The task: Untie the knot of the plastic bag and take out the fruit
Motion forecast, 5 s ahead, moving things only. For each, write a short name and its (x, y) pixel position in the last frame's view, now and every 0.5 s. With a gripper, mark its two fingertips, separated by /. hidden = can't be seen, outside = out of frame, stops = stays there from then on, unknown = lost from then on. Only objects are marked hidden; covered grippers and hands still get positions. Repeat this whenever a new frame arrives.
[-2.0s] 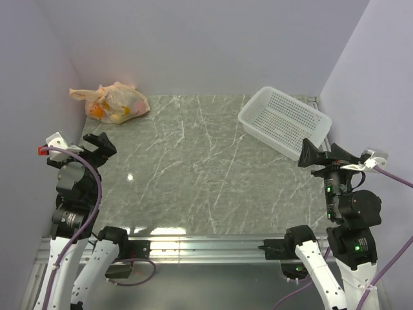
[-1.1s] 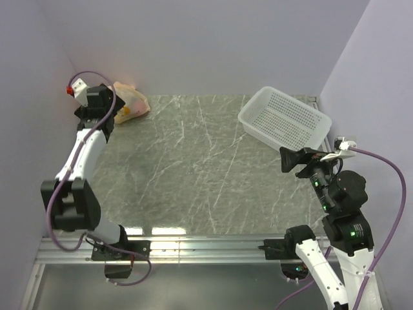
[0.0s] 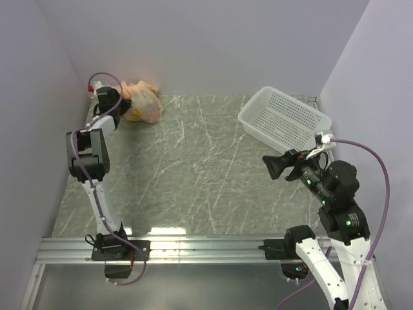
translucent orange plastic bag: (137, 103) (197, 161) (212, 180) (211, 180) (211, 182) (199, 174) (192, 173) (193, 174) (192, 171) stops
robot's left gripper: (132, 102)/(132, 102) (187, 157)/(187, 157) (183, 176)/(197, 172) (189, 144)/(207, 142) (206, 167)/(215, 166) (180, 154)/(180, 154) (159, 158)/(159, 158) (158, 158)/(158, 158) (151, 154)/(151, 154) (151, 147)/(165, 138) (181, 162)/(202, 159)
robot's right gripper: (263, 155)/(282, 152) (234, 160)/(252, 156) (209, 183)/(226, 180) (223, 182)/(223, 182) (221, 184)/(221, 184) (226, 180)/(226, 180) (224, 176)/(242, 170) (197, 174)/(211, 164) (233, 156)/(233, 156) (225, 167)/(225, 167) (225, 170)/(225, 170)

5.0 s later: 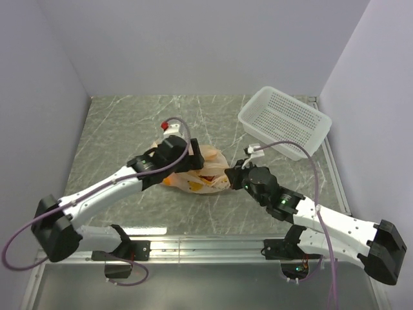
translucent orange plastic bag: (193, 169) (202, 176) (197, 178) (196, 179) (195, 176) (200, 165) (201, 169) (201, 171) (198, 172) stops
yellow bananas: hidden hidden hidden hidden hidden (207, 167) (205, 173) stops
robot's left gripper: (181, 162)/(202, 159) (163, 184)/(178, 176) (167, 182)/(167, 182) (161, 180)/(161, 180) (157, 183)/(157, 183) (160, 179)/(160, 179) (166, 182)/(166, 182) (160, 172)/(169, 170) (197, 158)/(203, 159) (168, 172)/(173, 171) (168, 174)/(187, 171)
robot's right gripper: (225, 170)/(225, 170) (241, 180)/(241, 180) (221, 166)/(238, 158) (189, 186)/(201, 169) (200, 172)/(200, 172) (214, 132)/(214, 132) (193, 150)/(207, 140) (215, 189)/(228, 181) (213, 179)/(227, 173) (231, 178)/(248, 176) (213, 165)/(229, 155)

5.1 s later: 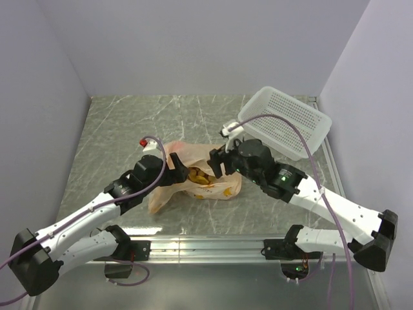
translucent orange plastic bag: (196, 173) (196, 173) (200, 166) (203, 165) (203, 167) (203, 167) (205, 166) (206, 165) (206, 161) (209, 161) (209, 160)
bunch of brown longans: (201, 173) hidden (210, 166) (210, 163) (210, 167) (211, 168) (208, 168) (205, 166) (204, 163) (206, 140) (239, 115)
yellow bananas: (203, 175) hidden (209, 164) (209, 167) (208, 170) (206, 170) (206, 170) (207, 168) (209, 165) (212, 160) (212, 157)
orange fruit with green leaf: hidden hidden hidden (189, 167) hidden (192, 168) (192, 167) hidden (187, 159) (188, 160) hidden
robot's left gripper: (170, 173)/(189, 170) (181, 176)/(198, 179) (194, 187)/(208, 193) (189, 186)/(207, 192) (173, 161)/(195, 161) (167, 166)/(188, 167) (166, 167)/(188, 169) (168, 173)/(185, 171) (176, 151)/(176, 151) (174, 146)/(174, 146) (170, 150)/(170, 150)
robot's right gripper: (208, 161)/(224, 150) (201, 173)/(211, 160) (218, 147)/(218, 147) (211, 139)/(225, 133) (202, 155)/(213, 147) (199, 167)/(214, 155) (200, 168)/(215, 157) (208, 165)/(209, 165) (205, 163)/(206, 161) (199, 127)/(201, 125) (257, 70)/(260, 70)

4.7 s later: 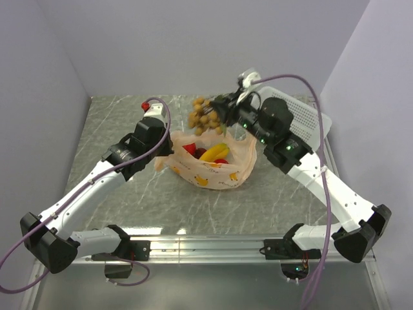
translucent orange plastic bag: (210, 160) (208, 160) (208, 161) (208, 161) (204, 165) (203, 168) (204, 169) (205, 170) (206, 168) stops
bunch of brown longans: (206, 116) (266, 113) (292, 122) (295, 127) (295, 127) (295, 127) (295, 127) (295, 127) (295, 127) hidden hidden
yellow bananas: (213, 156) (211, 158) (210, 158) (210, 158) (207, 160) (206, 166) (207, 169) (207, 168) (189, 171) (210, 121) (247, 104)
orange fruit with green leaf: hidden (187, 161) (187, 161) (187, 161) (187, 162) (189, 166) (191, 171) (191, 171) hidden (190, 166) (190, 166)
robot's left gripper: (172, 143)/(172, 143) (169, 153)/(169, 153) (170, 156)/(170, 156) (169, 155)/(169, 155) (171, 157)/(171, 157) (174, 163)/(174, 163) (175, 176)/(175, 176) (175, 176)/(175, 176) (172, 167)/(172, 167) (169, 164)/(169, 164) (169, 165)/(169, 165)
robot's right gripper: (211, 101)/(214, 99) (282, 80)/(285, 80) (272, 97)/(290, 102) (207, 136)/(212, 134) (198, 198)/(203, 194) (203, 172)/(212, 167) (198, 177)/(212, 170) (207, 176)/(209, 175) (188, 181)/(189, 179) (200, 153)/(200, 150) (263, 95)/(265, 95)

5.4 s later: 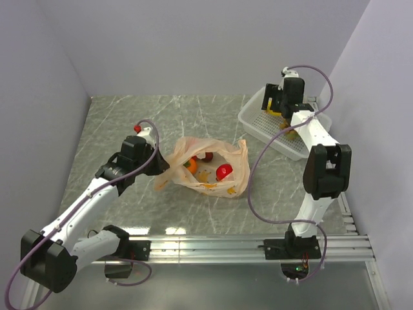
translucent orange plastic bag: (207, 167) (208, 168) (210, 168) (219, 168) (218, 166) (218, 164) (217, 162) (216, 161) (212, 157) (207, 153) (205, 158)
bright red apple: (225, 172) (225, 172) (225, 172) hidden hidden hidden hidden (223, 160) (215, 156) (207, 151) (205, 158)
orange fruit with green leaf: (190, 166) (190, 166) (190, 166) hidden hidden hidden hidden hidden hidden (198, 163) hidden
robot's left gripper: (169, 166)/(169, 166) (170, 167)/(170, 167) (176, 170)/(176, 170) (186, 183)/(186, 183) (188, 181)/(188, 181) (190, 180)/(190, 180) (188, 177)/(188, 177) (189, 175)/(189, 175) (192, 178)/(192, 178) (186, 175)/(186, 175) (172, 167)/(172, 167)
robot's right gripper: (263, 103)/(280, 105) (212, 115)/(224, 109) (204, 175)/(212, 169) (221, 174)/(238, 167) (226, 164)/(246, 159) (228, 159)/(238, 157) (225, 154)/(235, 152) (213, 152)/(232, 152) (212, 150)/(228, 151) (204, 151)/(219, 147) (192, 164)/(201, 154)

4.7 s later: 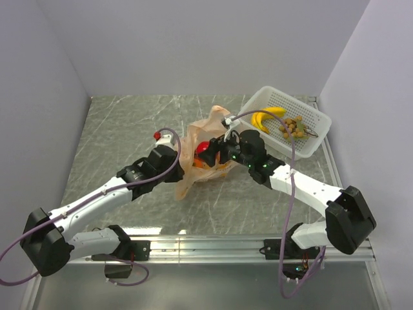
translucent orange plastic bag: (206, 151) (204, 162) (202, 172) (206, 172) (206, 173) (204, 173) (203, 172) (204, 170) (205, 169) (201, 169) (201, 167)
bright red apple: (204, 150) (206, 164) (207, 178) (207, 180) (205, 176) (203, 171) (220, 155) (269, 120) (276, 128) (276, 135) (277, 136)
orange fruit with green leaf: (198, 163) hidden hidden hidden hidden hidden hidden (188, 174) (188, 174) (187, 172) hidden
robot's left gripper: (183, 172)/(183, 172) (168, 165)/(168, 165) (186, 191)/(186, 191) (184, 190)/(184, 190) (182, 190)/(182, 190) (181, 189)/(181, 189) (178, 188)/(178, 188) (175, 186)/(175, 186) (173, 184)/(173, 184) (170, 180)/(170, 180) (167, 182)/(167, 182)
robot's right gripper: (199, 154)/(211, 146) (194, 166)/(205, 158) (198, 178)/(214, 171) (198, 179)/(214, 167) (197, 177)/(211, 163) (198, 184)/(210, 172) (196, 162)/(210, 147) (270, 106)/(288, 111) (268, 110)/(288, 116) (199, 160)/(207, 156) (180, 175)/(193, 170)

